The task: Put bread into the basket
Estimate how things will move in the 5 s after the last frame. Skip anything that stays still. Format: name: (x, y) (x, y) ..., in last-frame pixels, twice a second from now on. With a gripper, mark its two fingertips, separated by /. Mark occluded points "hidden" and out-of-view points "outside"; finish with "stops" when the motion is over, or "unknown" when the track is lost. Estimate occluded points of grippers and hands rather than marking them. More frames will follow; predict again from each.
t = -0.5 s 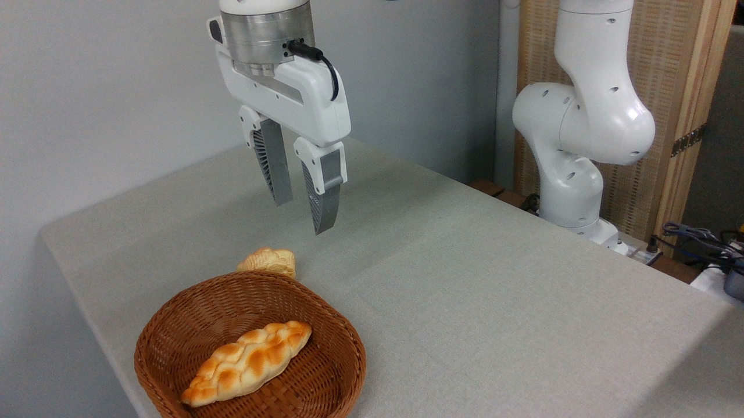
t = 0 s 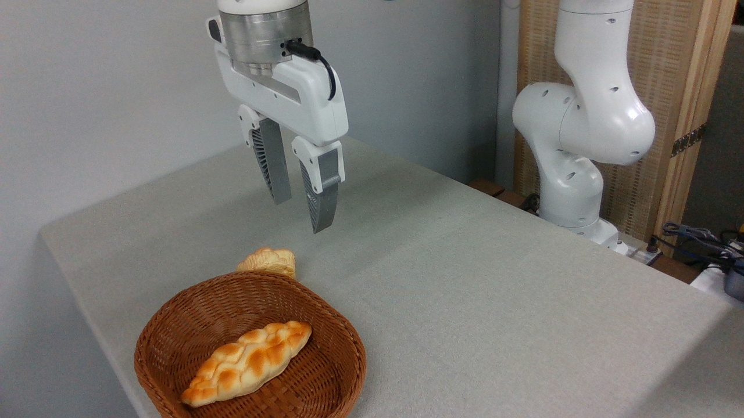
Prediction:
small bread piece: (266, 268) (265, 268) (265, 267) (263, 267) (262, 266) (263, 263) (263, 251) (252, 258) (246, 275) (245, 298) (243, 316)
robot gripper: (281, 201)/(321, 230) (274, 220)/(310, 246) (266, 239)/(299, 262) (260, 254)/(289, 274) (261, 255)/(279, 269) (262, 253)/(276, 264) (260, 235)/(271, 244) (244, 225)/(262, 239) (245, 215)/(269, 235) (257, 206)/(288, 231) (267, 199)/(302, 228)

